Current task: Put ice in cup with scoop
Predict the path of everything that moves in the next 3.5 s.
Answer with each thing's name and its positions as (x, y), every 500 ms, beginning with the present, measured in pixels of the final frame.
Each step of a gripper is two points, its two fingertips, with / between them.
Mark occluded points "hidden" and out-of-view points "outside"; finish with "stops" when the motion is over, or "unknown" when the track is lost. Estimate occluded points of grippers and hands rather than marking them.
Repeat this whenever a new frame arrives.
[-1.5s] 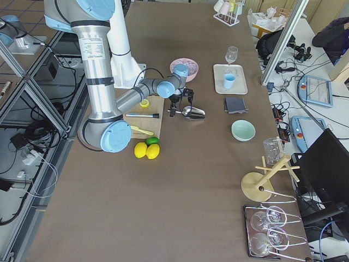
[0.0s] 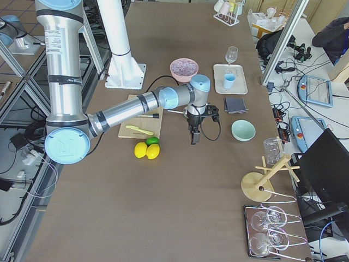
robot's right gripper: (190, 132)/(193, 145) (191, 153)/(195, 170) (182, 177)/(185, 197) (183, 184)/(185, 204) stops

